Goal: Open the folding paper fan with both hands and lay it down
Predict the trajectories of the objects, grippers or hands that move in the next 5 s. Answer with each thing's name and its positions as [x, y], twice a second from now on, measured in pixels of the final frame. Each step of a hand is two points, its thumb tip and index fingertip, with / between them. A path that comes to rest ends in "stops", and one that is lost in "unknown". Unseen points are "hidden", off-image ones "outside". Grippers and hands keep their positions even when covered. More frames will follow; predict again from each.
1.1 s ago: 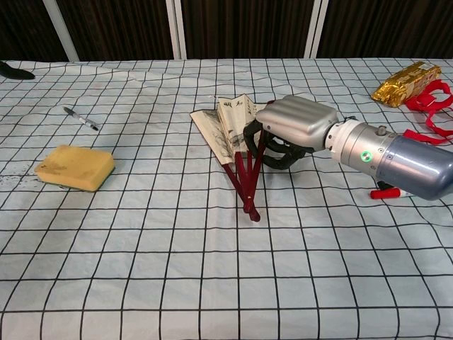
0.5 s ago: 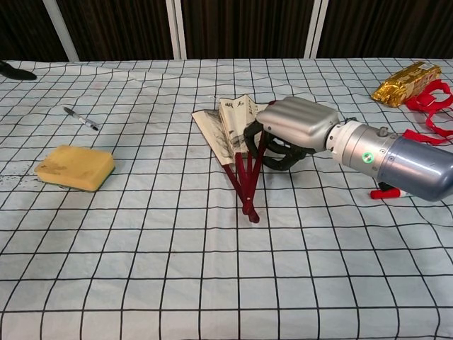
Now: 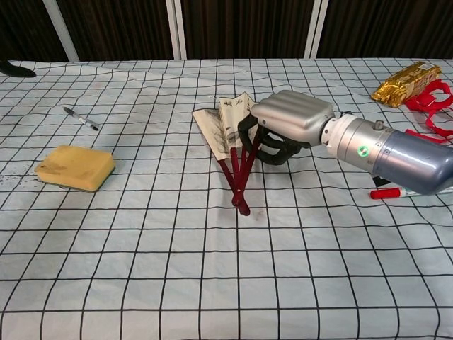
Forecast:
folding paper fan: [234, 138] [225, 98] [230, 62] [232, 37] [229, 32] [224, 28] [220, 30] [220, 28] [208, 22] [196, 22] [192, 21]
left robot hand: [35, 74]/[0, 23] [66, 72]/[39, 4] [99, 76]/[120, 14] [131, 93]/[147, 42] [162, 94]/[173, 41] [174, 90]/[179, 6] [205, 80]/[199, 4] [210, 66]/[196, 6] [191, 45]/[175, 5] [172, 40]/[158, 8] [162, 34]/[149, 8]
right robot hand: [257, 154]/[251, 150] [240, 91]/[236, 91] [232, 34]/[226, 28] [237, 0]/[230, 0] outside outside outside outside outside outside outside

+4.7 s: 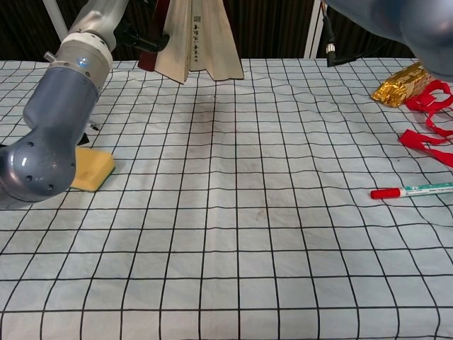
folding paper fan: [193, 21] [192, 21] [198, 24] [227, 25] [263, 24] [280, 50] [284, 75] [288, 101] [294, 134] [297, 154] [297, 154]
left robot hand: [168, 38]/[154, 8] [159, 31]/[146, 8] [145, 21]/[133, 4] [132, 12]/[121, 0] [131, 14]/[122, 3] [138, 36]/[132, 27] [137, 65]/[133, 57] [123, 89]/[123, 81] [102, 109]/[105, 84] [57, 113]/[62, 56] [10, 101]/[17, 20]
right robot hand: outside outside outside [289, 0]/[282, 0] [328, 4]/[321, 1] [340, 39]/[335, 31] [351, 70]/[346, 64] [363, 102]/[358, 97] [379, 151]/[358, 116] [412, 190]/[374, 115] [446, 195]/[404, 107]

